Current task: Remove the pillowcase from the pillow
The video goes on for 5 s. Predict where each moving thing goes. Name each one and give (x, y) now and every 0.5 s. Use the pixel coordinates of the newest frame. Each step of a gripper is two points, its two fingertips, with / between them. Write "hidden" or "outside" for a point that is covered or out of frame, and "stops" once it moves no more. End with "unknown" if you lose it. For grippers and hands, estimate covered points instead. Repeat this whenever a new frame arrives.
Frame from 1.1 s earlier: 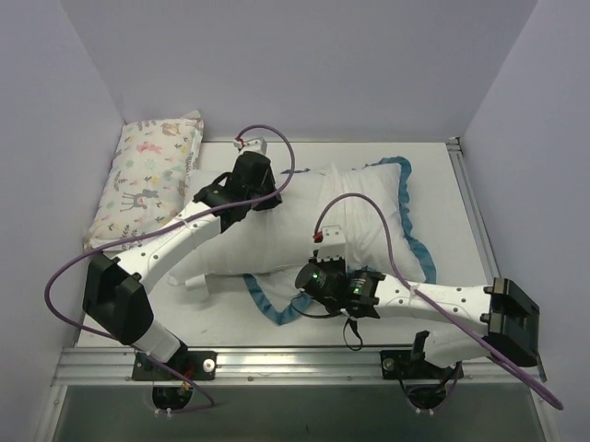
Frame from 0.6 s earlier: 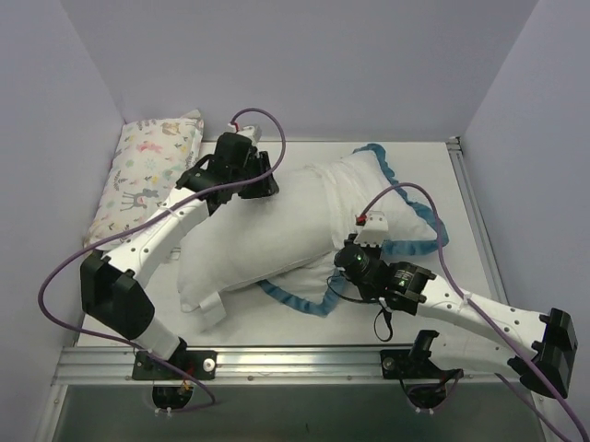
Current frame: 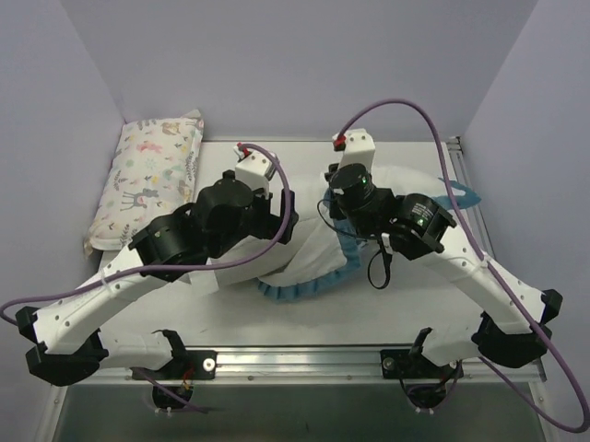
white pillow: (295, 225) (294, 219) (308, 207) (312, 206) (317, 202) (323, 200) (318, 194) (285, 189) (269, 196) (268, 196) (262, 190)
blue and white pillowcase: (365, 230) (356, 221) (348, 215) (352, 210) (381, 205) (388, 206) (373, 205) (357, 211) (338, 224) (338, 219) (337, 212)
robot's left gripper: (260, 201)/(297, 214) (227, 187)/(265, 190) (237, 204)/(266, 199) (242, 200)/(269, 192) (243, 202)/(249, 200) (259, 196)/(289, 191) (294, 199)/(298, 198) (252, 180)/(252, 180) (249, 181)/(249, 181) (248, 180)/(248, 180) (249, 171)/(249, 171)
robot's right gripper: (334, 191)/(335, 190) (344, 157)/(345, 158) (322, 160)/(351, 162) (290, 210)/(315, 206) (375, 197)/(376, 197) (371, 204)/(371, 204) (351, 204)/(351, 204) (389, 198)/(389, 198) (336, 203)/(364, 206) (321, 258)/(352, 253) (332, 254)/(332, 254)

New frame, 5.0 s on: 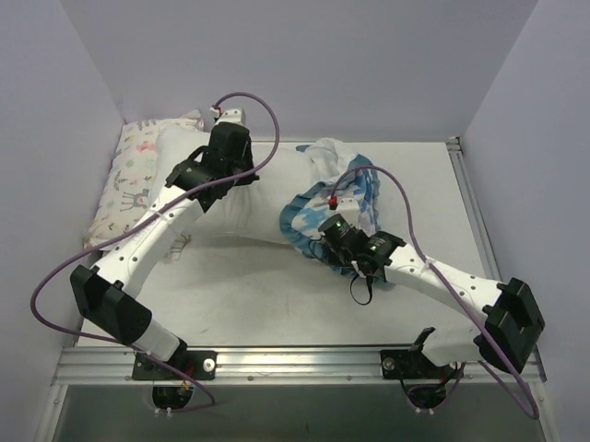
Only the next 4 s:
white pillow: (262, 190) (261, 192) (253, 193) (222, 187) (250, 202) (301, 231) (306, 239) (305, 244) (303, 243)
blue and white pillowcase: (336, 212) (352, 185) (367, 193) (383, 209) (408, 224) (432, 231) (434, 239) stops
robot's left gripper: (249, 169)/(249, 169) (224, 145)/(224, 145) (201, 148)/(201, 148) (187, 132)/(187, 132) (250, 134)/(250, 134) (274, 179)/(274, 179) (262, 171)/(287, 174) (238, 199)/(266, 207) (226, 223)/(253, 230)
robot's right gripper: (334, 252)/(334, 252) (404, 215)/(404, 215) (426, 222)/(426, 222) (442, 218)/(442, 218) (431, 194)/(431, 194) (431, 207)/(432, 207) (413, 210)/(446, 225) (377, 218)/(411, 223) (376, 229)/(409, 234)

